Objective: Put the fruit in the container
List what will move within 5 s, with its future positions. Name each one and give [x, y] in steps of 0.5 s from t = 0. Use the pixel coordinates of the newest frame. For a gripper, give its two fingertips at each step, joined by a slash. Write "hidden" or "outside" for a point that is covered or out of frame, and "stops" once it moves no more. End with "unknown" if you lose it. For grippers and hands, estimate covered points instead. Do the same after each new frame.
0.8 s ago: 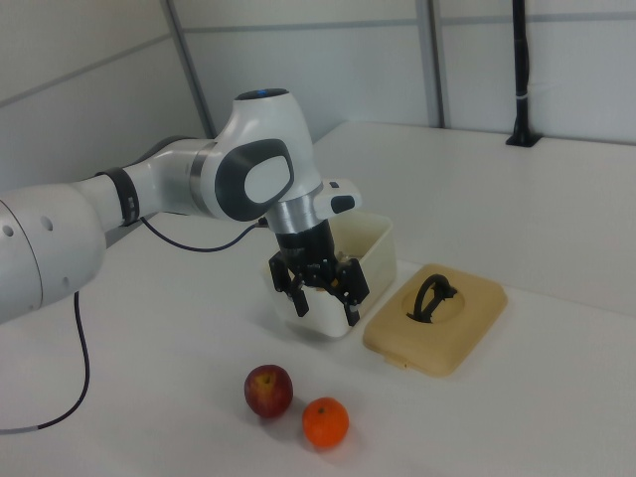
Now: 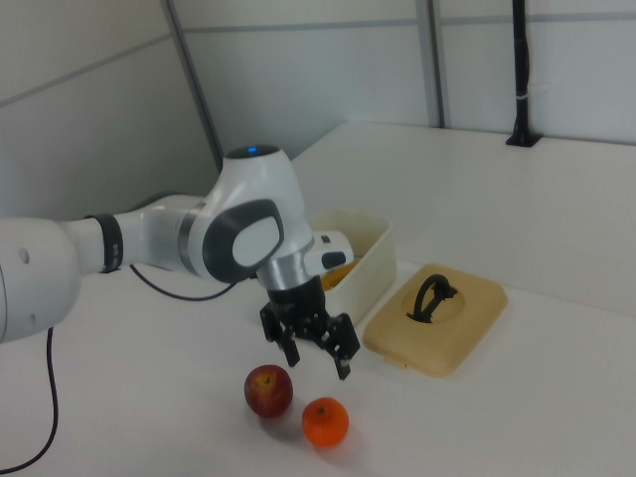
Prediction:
orange: [325, 422] [328, 410] [330, 397] [333, 385] hidden hidden hidden hidden hidden hidden hidden
red apple: [268, 391] [268, 391] [268, 391] [268, 391] [268, 391] [268, 391] [268, 391] [268, 391] [268, 391] [272, 387] [285, 368]
gripper: [345, 375]/[298, 364] [340, 411]/[294, 401] [345, 421]/[301, 413] [355, 390]/[317, 382] [355, 271]/[319, 260] [331, 259]/[300, 246] [318, 279]/[279, 265] [291, 353]/[247, 343] [288, 388]/[244, 381] [293, 397]/[253, 392] [295, 366]/[257, 363]

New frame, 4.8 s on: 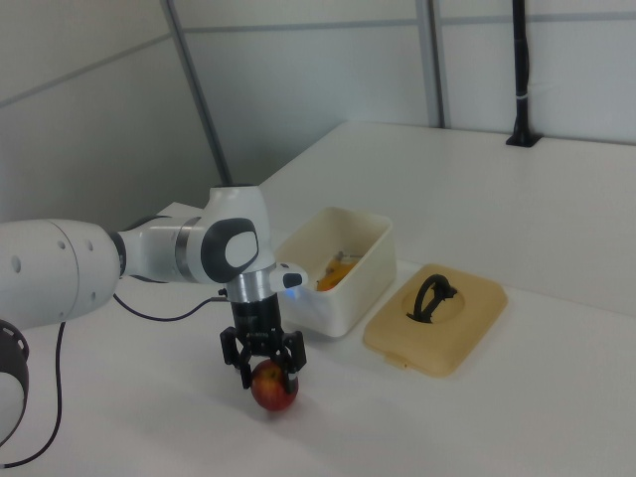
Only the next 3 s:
red apple: [274, 385] [299, 346] [324, 307] [349, 268] [357, 259] [363, 251] [363, 251]
gripper: [291, 391]/[252, 387] [305, 308]/[267, 305] [334, 255]/[299, 249] [323, 264]/[283, 256] [313, 295]/[269, 287] [330, 311]/[285, 301] [337, 320]/[292, 309]

